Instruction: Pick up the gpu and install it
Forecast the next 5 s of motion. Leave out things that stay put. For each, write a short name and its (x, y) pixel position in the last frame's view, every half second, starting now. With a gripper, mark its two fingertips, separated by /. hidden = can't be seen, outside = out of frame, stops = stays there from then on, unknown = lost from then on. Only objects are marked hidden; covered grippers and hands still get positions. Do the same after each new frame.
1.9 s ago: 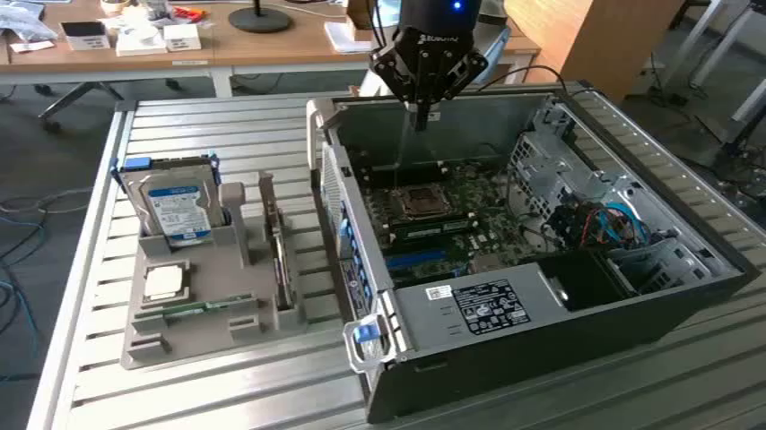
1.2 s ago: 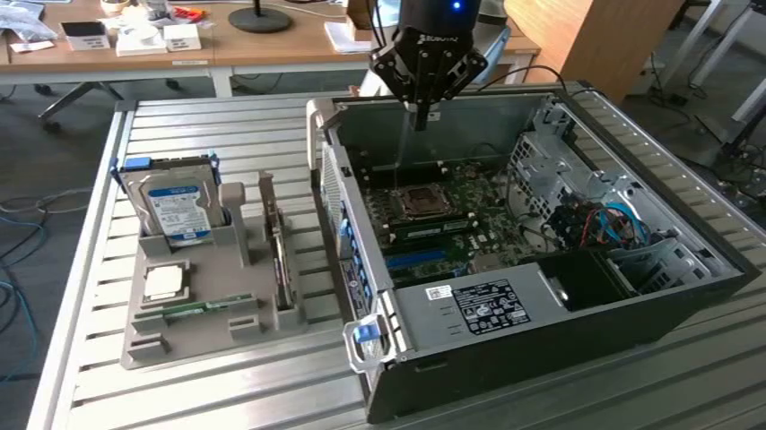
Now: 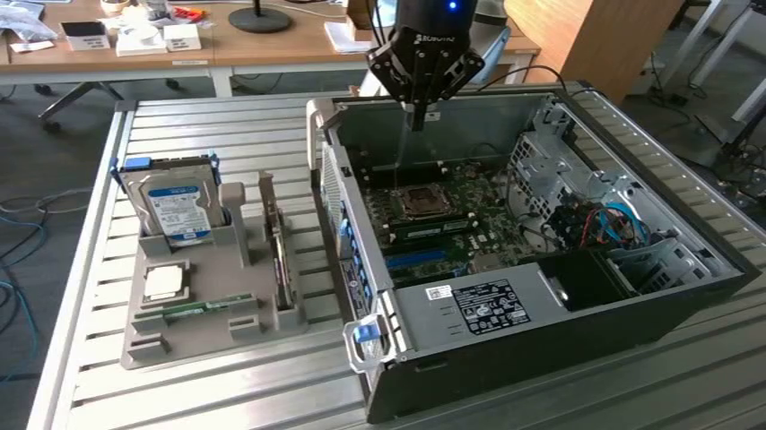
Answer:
gripper: (413, 127)/(413, 127) (409, 127)/(409, 127) (409, 127)/(408, 127) (408, 127)/(407, 127) (403, 128)/(403, 128) (397, 128)/(397, 128) (393, 129)/(393, 129) (390, 129)/(390, 129) stops

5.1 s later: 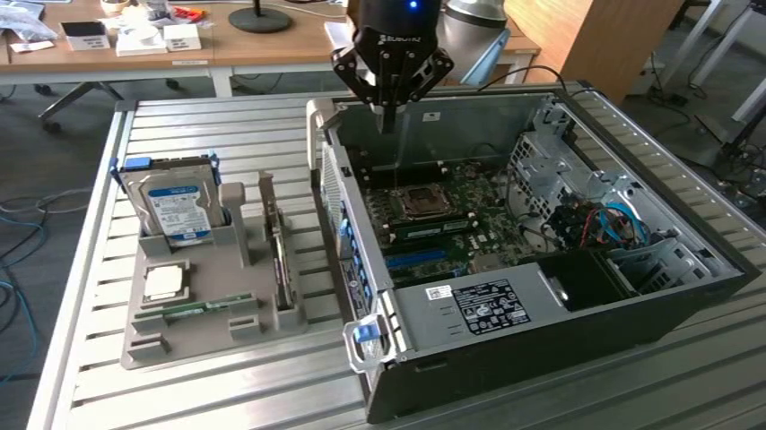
gripper: (385, 129)/(384, 129) (383, 130)/(382, 130) (381, 130)/(380, 130) (377, 130)/(376, 130) (373, 130)/(373, 130) (370, 131)/(369, 131) (366, 131)/(365, 131) (363, 131)/(362, 132) (359, 132)/(359, 132) stops

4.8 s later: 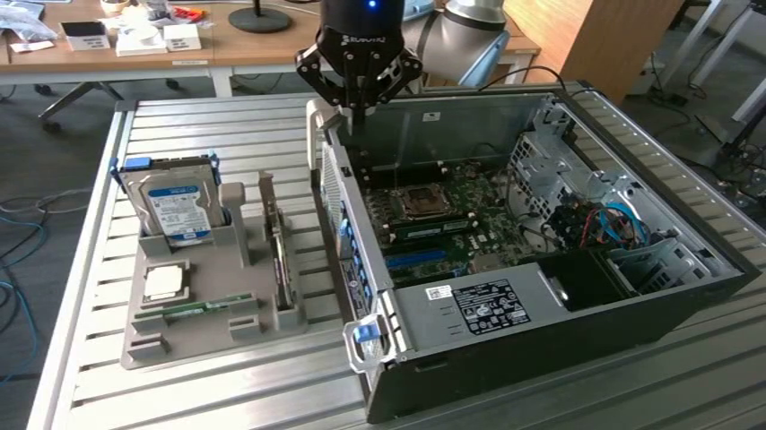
gripper: (355, 132)/(355, 132) (352, 132)/(352, 132) (348, 133)/(348, 133) (344, 133)/(343, 133) (340, 134)/(340, 134) (338, 134)/(337, 134) (337, 134)/(336, 134) (334, 135)/(334, 135) (332, 135)/(332, 135) stops

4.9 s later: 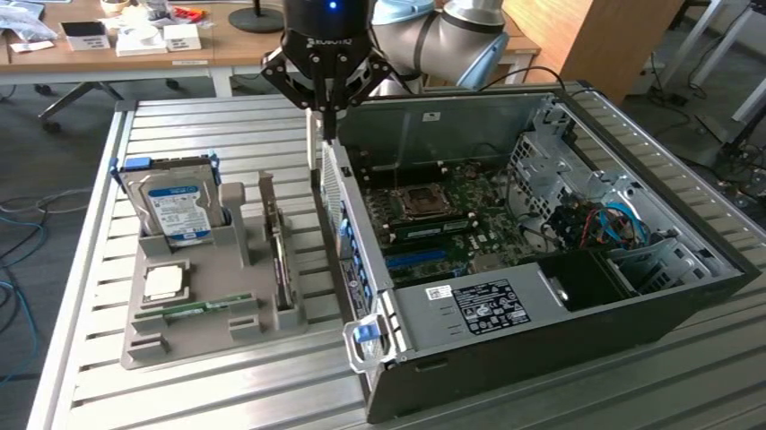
gripper: (328, 136)/(327, 136) (325, 136)/(325, 136) (324, 136)/(323, 136) (323, 137)/(322, 137) (322, 137)/(321, 137) (321, 137)/(320, 137) (320, 137)/(320, 137) (319, 137)/(319, 137) (318, 137)/(318, 137) (314, 137)/(313, 138) (312, 138)/(311, 138)

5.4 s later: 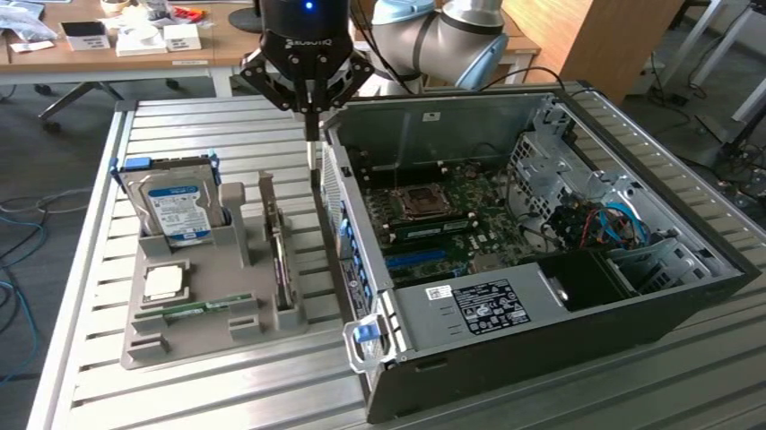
gripper: (311, 138)/(311, 138) (311, 138)/(310, 138) (309, 138)/(309, 138) (305, 138)/(304, 139) (300, 139)/(299, 139) (296, 139)/(296, 139) (295, 140)/(295, 140) (294, 140)/(294, 140) (292, 140)/(291, 140) stops

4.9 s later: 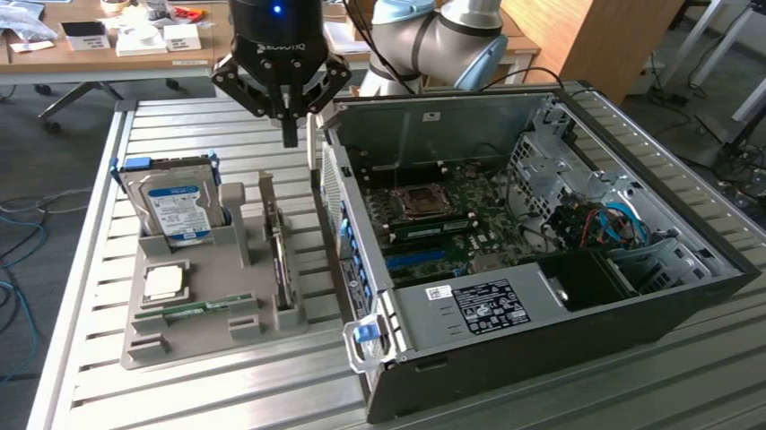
gripper: (290, 144)/(289, 144) (283, 146)/(282, 146) (275, 149)/(275, 149) (272, 154)/(271, 154) (272, 162)/(272, 162) (272, 168)/(271, 168) (265, 171)/(265, 171) (265, 176)/(264, 176) (264, 179)/(264, 179) stops

